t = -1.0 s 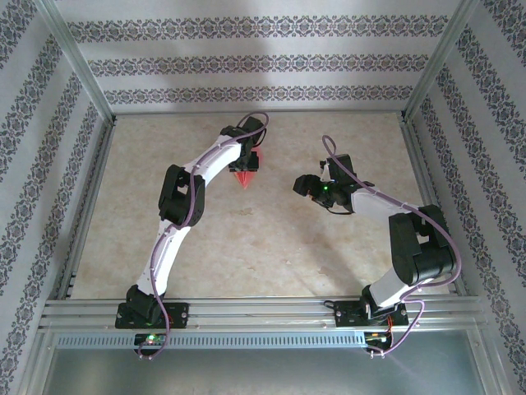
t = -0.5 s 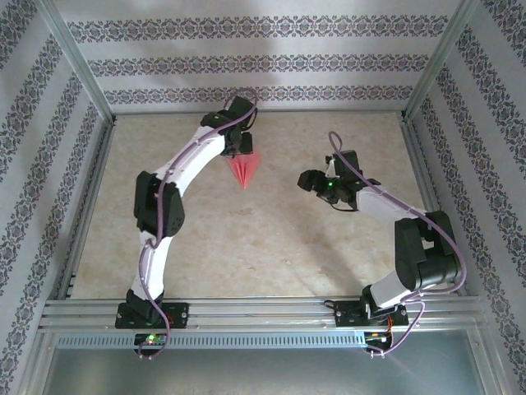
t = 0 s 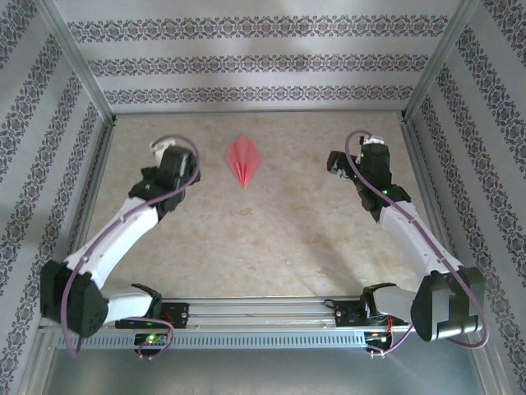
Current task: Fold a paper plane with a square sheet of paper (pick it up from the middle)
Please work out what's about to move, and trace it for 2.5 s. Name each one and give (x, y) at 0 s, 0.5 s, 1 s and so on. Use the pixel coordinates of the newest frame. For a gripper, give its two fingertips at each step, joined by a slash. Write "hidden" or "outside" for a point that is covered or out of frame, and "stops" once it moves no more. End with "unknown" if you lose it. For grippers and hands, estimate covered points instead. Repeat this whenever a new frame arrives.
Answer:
robot's left gripper: (156, 170)/(188, 163) (121, 207)/(151, 195) (143, 195)/(172, 192) (150, 187)/(178, 185) stops
robot's right gripper: (336, 156)/(364, 163) (358, 178)/(387, 186) (346, 177)/(375, 179) (342, 178)/(369, 179) stops

